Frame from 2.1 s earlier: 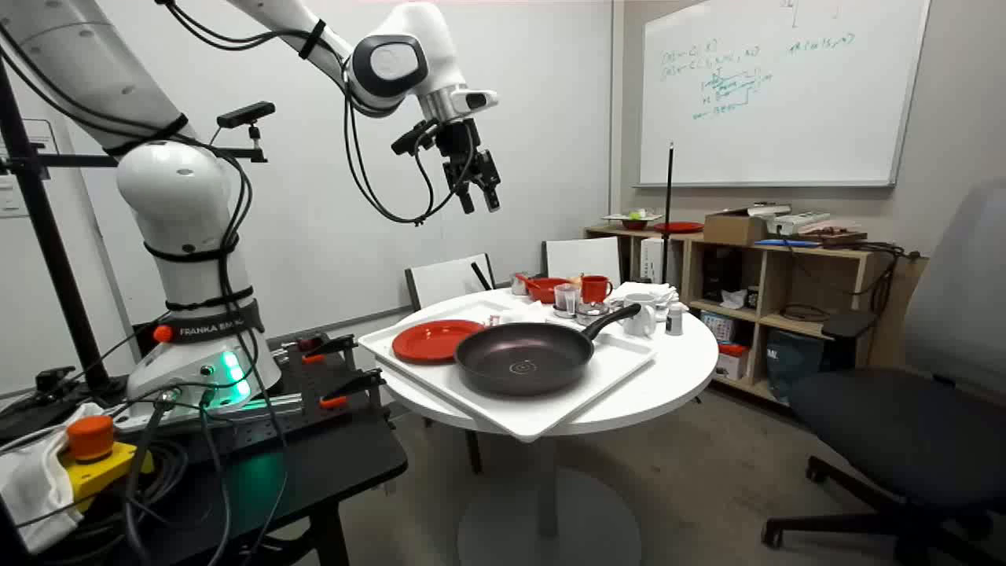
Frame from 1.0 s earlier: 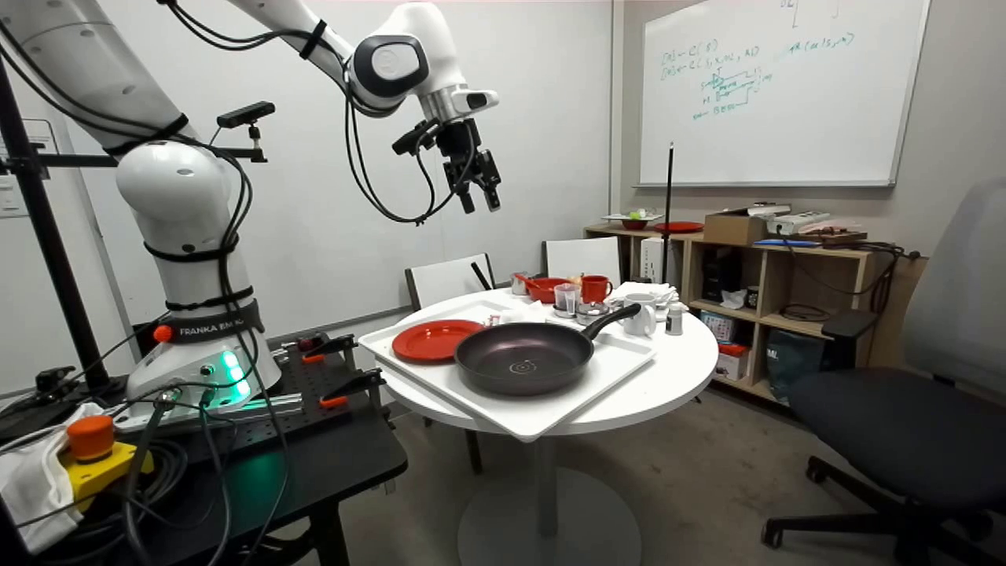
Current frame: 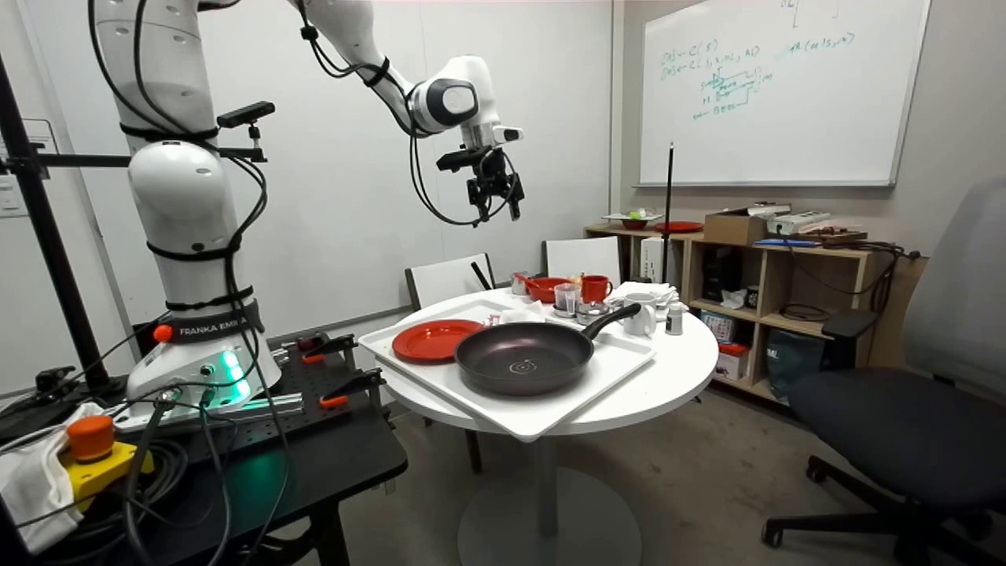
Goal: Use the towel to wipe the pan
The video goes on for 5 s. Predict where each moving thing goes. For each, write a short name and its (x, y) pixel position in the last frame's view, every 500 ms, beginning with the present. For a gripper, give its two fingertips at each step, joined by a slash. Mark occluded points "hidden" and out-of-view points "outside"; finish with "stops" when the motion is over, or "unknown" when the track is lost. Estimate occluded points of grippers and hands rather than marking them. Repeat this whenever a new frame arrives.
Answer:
gripper: (516, 221)/(488, 223) (527, 245)/(499, 246) (531, 257)/(503, 256) (530, 267)/(502, 263) (523, 287)/(497, 280) (526, 297)/(502, 291) (526, 308)/(504, 303) (535, 318)/(514, 312) (533, 324)/(512, 318) (528, 328)/(514, 323) (523, 326)/(519, 325)

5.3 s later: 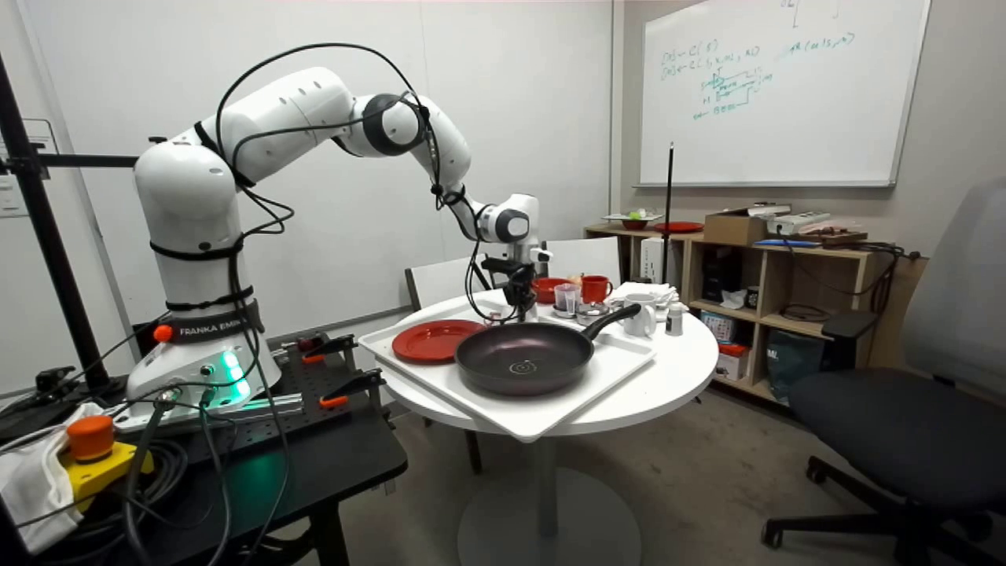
white towel with red stripes: (514, 314) (515, 295) (519, 291) (525, 310) (522, 325) (519, 340) (533, 345) (545, 348) (549, 351) (538, 355) (517, 358)
gripper: (521, 323)/(517, 321) (521, 294)/(517, 293) (527, 282)/(523, 281) (537, 307)/(533, 305) (531, 340)/(528, 337) (529, 344)/(525, 342) (547, 345)/(543, 342) (560, 354)/(558, 350) (567, 359)/(565, 354) (557, 364)/(555, 360) (531, 371)/(530, 367)

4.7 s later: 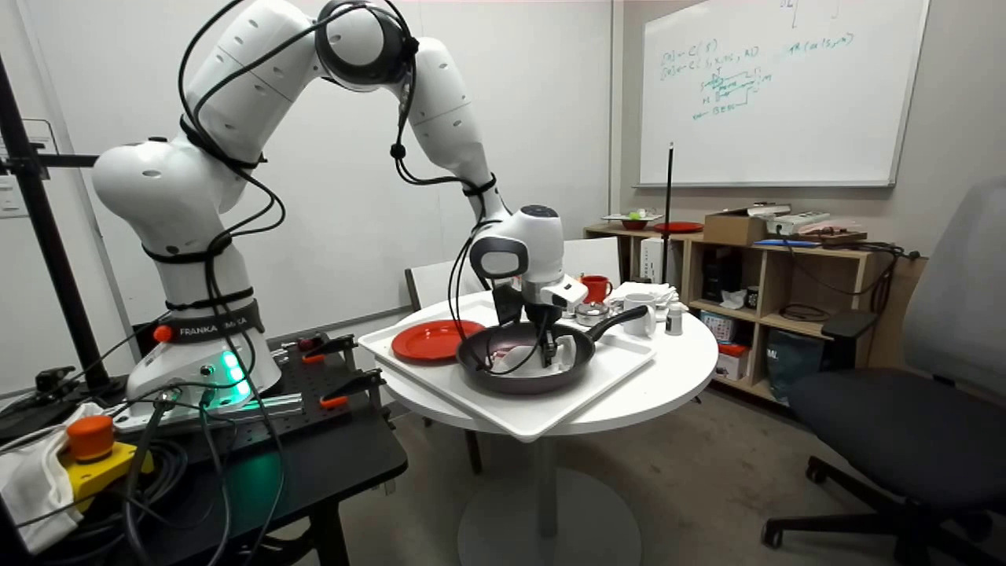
white towel with red stripes: (533, 357) (509, 358) (492, 354) (491, 352) (498, 354) (508, 356) (519, 359) (532, 358) (545, 354) (545, 328) (543, 299)
gripper: (549, 367)/(547, 362) (518, 370)/(517, 366) (498, 365)/(496, 361) (498, 359)/(495, 355) (504, 361)/(501, 357) (514, 367)/(512, 362) (529, 373)/(527, 368) (544, 381)/(543, 376) (559, 369)/(558, 365) (586, 326)/(585, 323) (596, 270)/(593, 268)

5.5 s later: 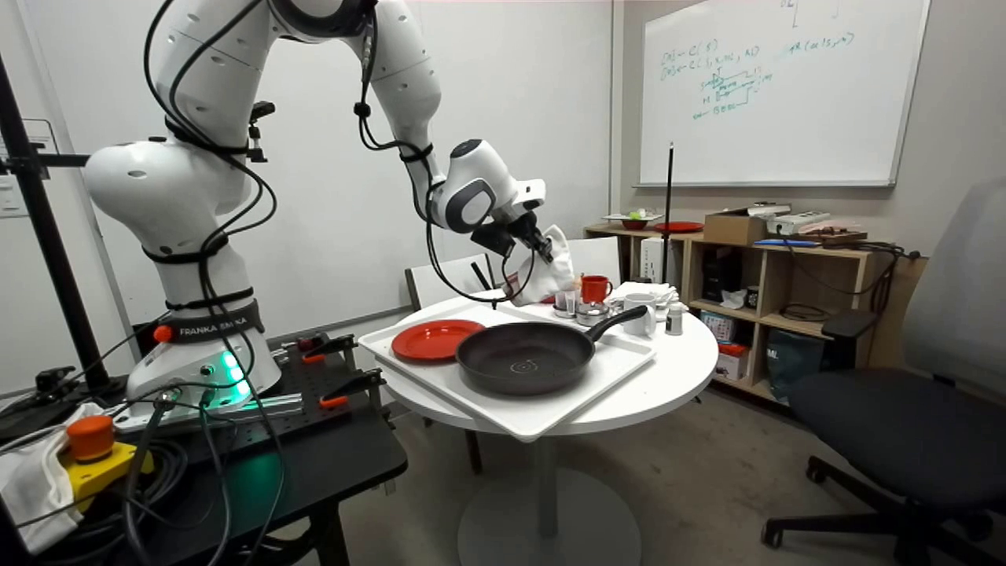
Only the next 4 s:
white towel with red stripes: (541, 272) (518, 276) (495, 279) (498, 290) (505, 301) (511, 311) stops
gripper: (550, 261)/(546, 259) (512, 277)/(507, 275) (497, 271)/(493, 269) (514, 281)/(509, 279) (520, 302)/(516, 300) (524, 312)/(520, 310) (529, 313)/(514, 306) (528, 302)/(506, 292) (516, 283)/(494, 275)

